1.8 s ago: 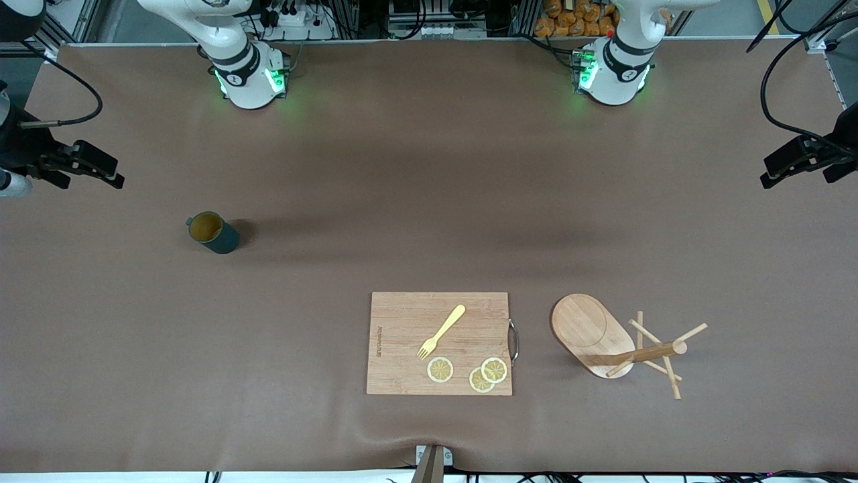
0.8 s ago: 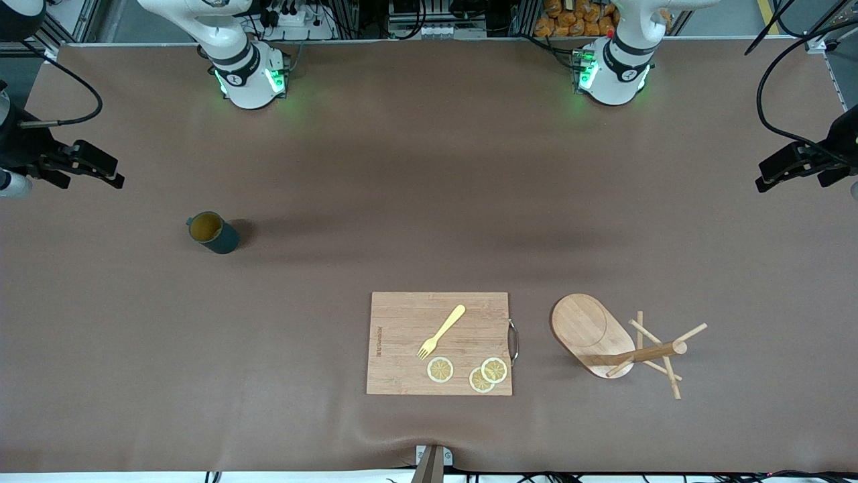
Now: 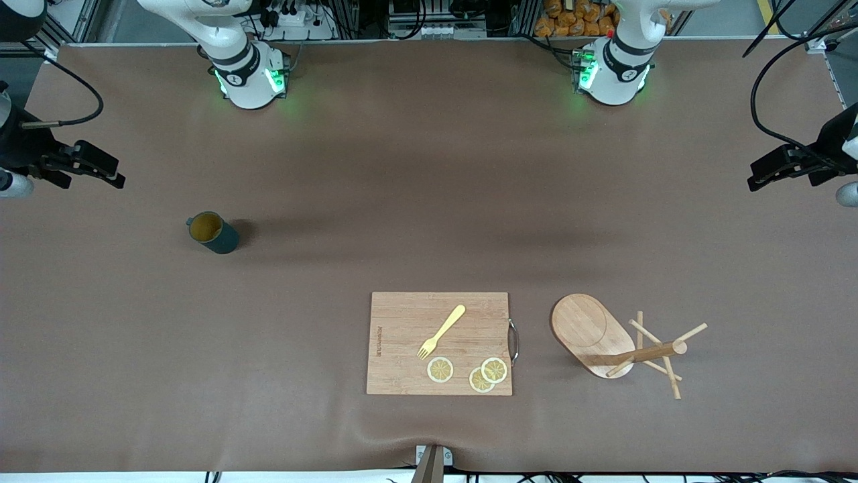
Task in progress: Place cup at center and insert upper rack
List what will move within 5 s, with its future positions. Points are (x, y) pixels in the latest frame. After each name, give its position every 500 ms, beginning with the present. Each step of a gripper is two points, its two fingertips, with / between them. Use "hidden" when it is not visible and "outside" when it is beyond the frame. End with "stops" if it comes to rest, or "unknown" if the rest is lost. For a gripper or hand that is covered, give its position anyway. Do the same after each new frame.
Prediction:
robot's left gripper: (752, 187)/(808, 181) (745, 188)/(801, 183) (731, 188)/(786, 184) (712, 187)/(767, 184) (707, 184)/(763, 181) (722, 183)/(779, 178) (747, 176)/(804, 168) (755, 176)/(811, 167) stops
robot's right gripper: (71, 183)/(120, 183) (91, 197)/(138, 197) (120, 226)/(163, 227) (162, 237)/(201, 240) (170, 239)/(206, 245) (175, 233)/(210, 241) (183, 230)/(216, 241) (188, 230)/(219, 245) (197, 230)/(226, 247) (212, 235)/(225, 242) (223, 238)/(225, 239)

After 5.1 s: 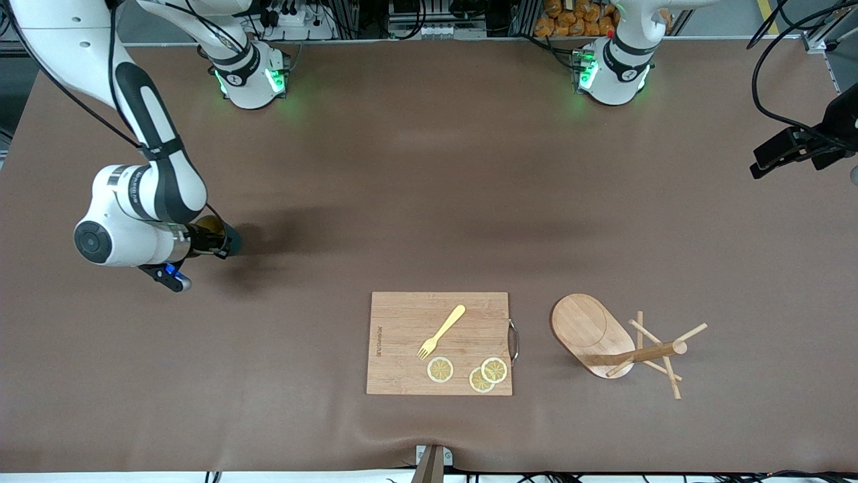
dark teal cup: (216, 235) (264, 219) (312, 203) hidden hidden hidden hidden (460, 185) stops
robot's left gripper: (755, 174)/(812, 165) (736, 175)/(793, 168) (734, 177)/(791, 170) (736, 177)/(792, 170) (735, 177)/(791, 170) (734, 174)/(791, 167) (733, 173)/(790, 167) (690, 168)/(748, 167) (622, 159)/(677, 154) (535, 155)/(581, 135) (459, 160)/(492, 130)
robot's right gripper: (225, 239)/(226, 240) (239, 236)/(241, 237) (327, 207)/(328, 208) (415, 175)/(416, 176) (459, 175)/(461, 176) (470, 180)/(472, 182) (472, 184)/(474, 186) (465, 178)/(482, 194) (452, 184)/(479, 208) (375, 198)/(409, 221) (258, 203)/(300, 214)

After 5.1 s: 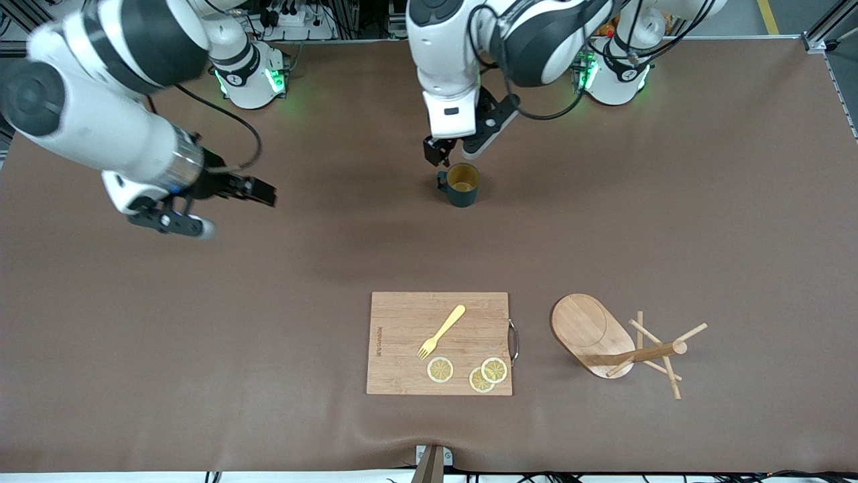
robot's left gripper: (446, 162)/(476, 131) (432, 161)/(447, 125) (422, 156)/(427, 121) (420, 158)/(424, 126) (422, 170)/(428, 146) (414, 175)/(423, 154) (416, 180)/(426, 159) (420, 184)/(431, 163) (429, 183)/(439, 162) (431, 189)/(441, 167) (434, 193)/(443, 171)
robot's right gripper: (231, 194)/(274, 202) (136, 176)/(182, 172) (89, 165)/(141, 161) (61, 166)/(112, 160) (62, 165)/(110, 160) (58, 169)/(108, 164) (64, 167)/(113, 166) (61, 160)/(110, 160) (54, 154)/(104, 153) stops

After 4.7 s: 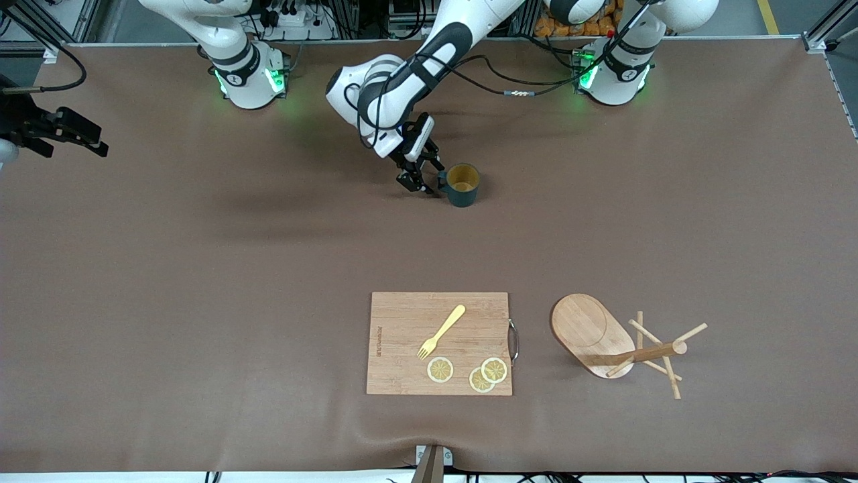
dark teal cup: (460, 185) (460, 185) (460, 185) (461, 187) (464, 192) (483, 201) (532, 220) (583, 239) (612, 264) (614, 290) (611, 304)
robot's left gripper: (430, 190)/(441, 168) (437, 193)/(445, 172) (439, 192)/(444, 174) (441, 184)/(442, 178) (441, 192)/(442, 185) (453, 198)/(454, 189) (481, 201)/(482, 191) (554, 221)/(554, 209) (613, 252)/(612, 239) (629, 285)/(627, 272) (622, 296)/(621, 284)
robot's right gripper: (54, 153)/(104, 152) (55, 153)/(106, 152) (60, 153)/(110, 151) (63, 152)/(114, 150) (64, 152)/(116, 149) (67, 152)/(119, 149) (70, 152)/(122, 149) (85, 153)/(137, 146) (118, 152)/(171, 140) (122, 142)/(175, 130) (98, 130)/(152, 120)

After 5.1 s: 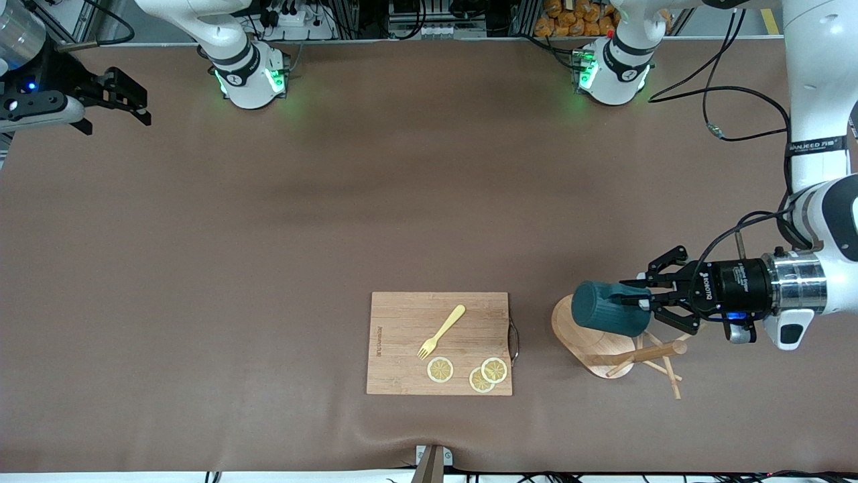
dark teal cup: (610, 309) (609, 315) (620, 321) (627, 326) stops
robot's left gripper: (621, 299)/(620, 287) (618, 306)/(617, 294) (629, 312)/(628, 301) (637, 317)/(635, 306) (640, 319)/(638, 308) (641, 321)/(639, 311) (648, 327)/(644, 306) (689, 319)/(679, 272) (728, 296)/(715, 245) (732, 271)/(730, 229) (718, 260)/(734, 228)
robot's right gripper: (94, 130)/(148, 121) (73, 127)/(126, 123) (71, 127)/(123, 124) (74, 125)/(126, 122) (74, 124)/(127, 121) (75, 123)/(127, 121) (79, 121)/(132, 118) (93, 121)/(146, 116) (95, 122)/(148, 114) (85, 122)/(139, 115) (71, 121)/(124, 116)

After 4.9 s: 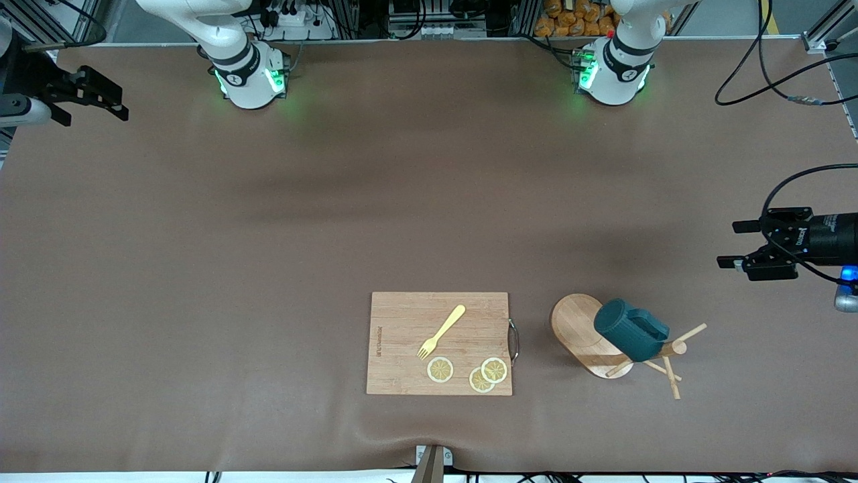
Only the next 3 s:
robot's left gripper: (720, 262)/(733, 228) (713, 247)/(745, 221) (730, 222)/(777, 205) (735, 206)/(789, 195) (728, 195)/(782, 185) (734, 182)/(789, 172) (735, 166)/(791, 157)

